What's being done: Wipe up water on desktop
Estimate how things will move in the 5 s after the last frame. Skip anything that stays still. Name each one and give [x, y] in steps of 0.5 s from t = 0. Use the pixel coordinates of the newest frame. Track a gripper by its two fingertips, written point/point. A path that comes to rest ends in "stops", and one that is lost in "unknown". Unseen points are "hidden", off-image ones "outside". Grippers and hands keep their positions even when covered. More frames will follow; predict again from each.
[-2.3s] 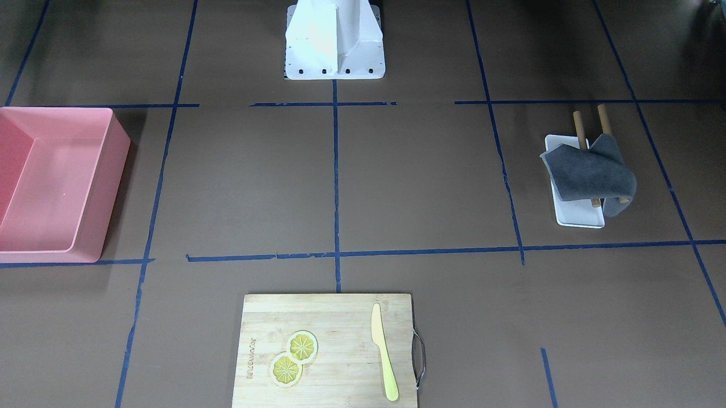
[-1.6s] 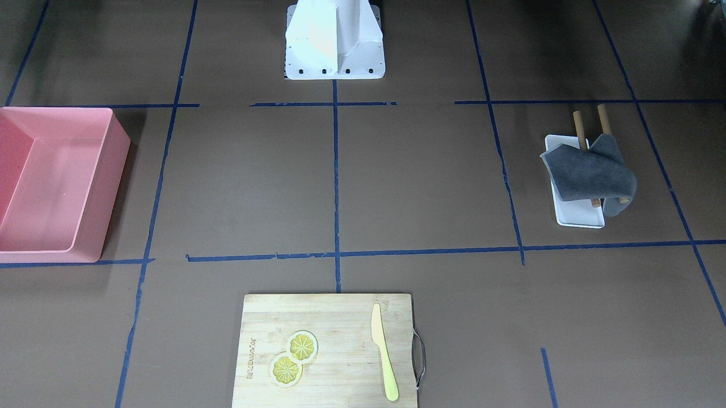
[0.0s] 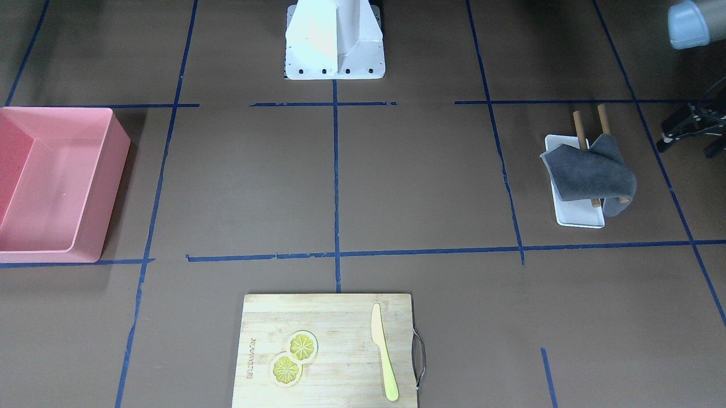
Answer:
grey and pink cloth: [591, 175] [591, 175] [591, 175] [591, 175] [591, 174] [590, 172] [565, 169] [537, 166] [500, 156] [444, 133] [391, 111]
robot's left gripper: [702, 156]/[658, 150] [659, 157]/[617, 154] [639, 167]/[600, 165] [633, 174]/[598, 173] [618, 176]/[607, 176] [615, 175]/[612, 175] [624, 173]/[621, 173] [599, 165]/[598, 166] [507, 147]/[505, 149] [440, 118]/[439, 119] [412, 103]/[411, 105]
robot's right gripper: outside outside outside outside outside outside outside outside outside [54, 142]/[9, 181] [159, 134]/[122, 176]

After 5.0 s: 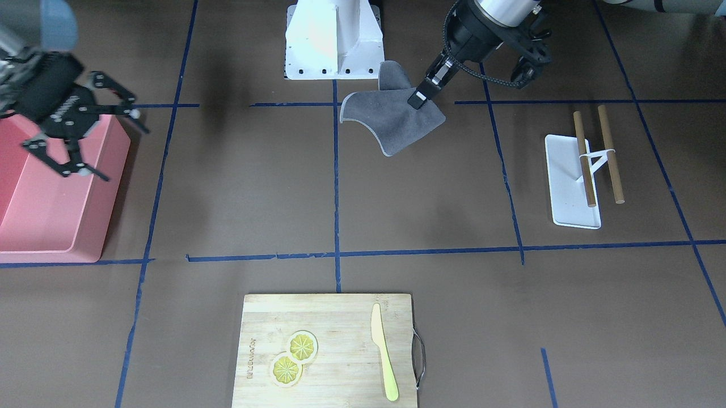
grey and pink cloth: [391, 111] [382, 111] [373, 110] [364, 110] [361, 108] [359, 106] [357, 104] [334, 123] [304, 142] [274, 156] [248, 167]
robot's left gripper: [413, 103]/[412, 105] [400, 97]/[398, 99] [394, 106]/[393, 108] [386, 103]/[384, 105] [373, 94]/[371, 96] [369, 93]/[367, 94] [369, 91]/[367, 93] [390, 85]/[366, 99] [439, 103]/[407, 112] [529, 127]/[488, 124] [665, 131]/[618, 123]
robot's right gripper: [150, 134]/[113, 177] [290, 114]/[261, 153] [337, 95]/[312, 131] [343, 95]/[319, 130] [344, 96]/[319, 130] [342, 99]/[326, 124] [335, 111]/[334, 112] [322, 123]/[321, 124] [284, 142]/[284, 142] [259, 144]/[259, 144] [233, 147]/[232, 147]

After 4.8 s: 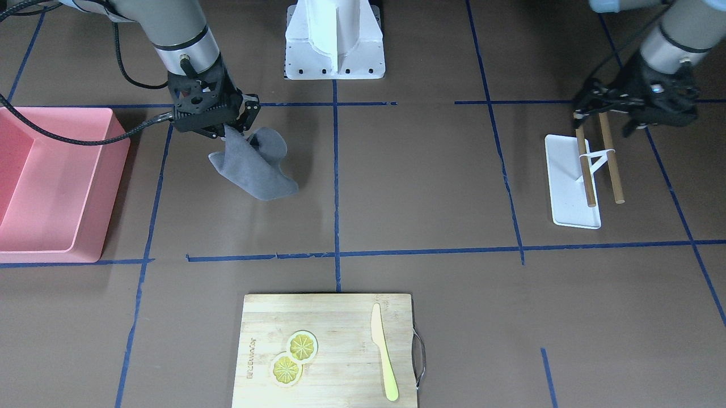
grey and pink cloth: [254, 165] [235, 170] [239, 176] [246, 182] [254, 188] [286, 186] [319, 183] [310, 181] [288, 180] [265, 178] [274, 178]
robot's left gripper: [617, 134]/[572, 126] outside/[700, 116] outside outside outside outside outside outside outside outside outside
robot's right gripper: [241, 147]/[240, 147] [220, 149]/[219, 149] [215, 149]/[215, 149] [208, 154]/[208, 154] [263, 156]/[262, 156] [353, 150]/[353, 150] [347, 149]/[347, 149] [251, 149]/[251, 149] [171, 146]/[171, 146] [251, 162]/[250, 162] [338, 154]/[338, 154]

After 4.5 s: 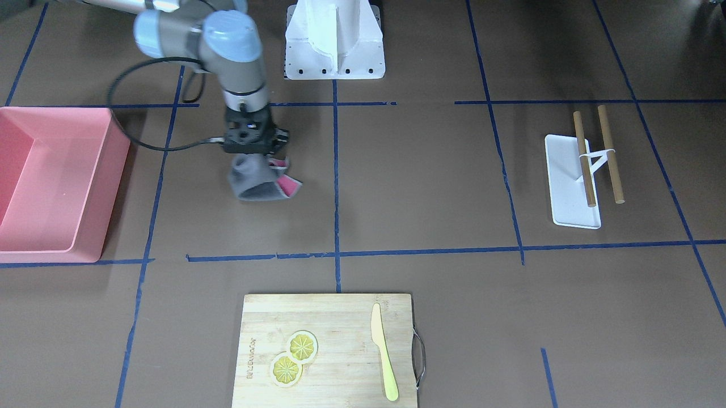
grey and pink cloth: [263, 178] [275, 178] [286, 179] [238, 179] [116, 178] [54, 171] [15, 163] [26, 181] [37, 199] stops
robot's right gripper: [262, 163]/[261, 163] [342, 153]/[342, 153] [328, 153]/[327, 153] [235, 157]/[235, 157] [98, 152]/[98, 152] outside outside outside outside outside outside

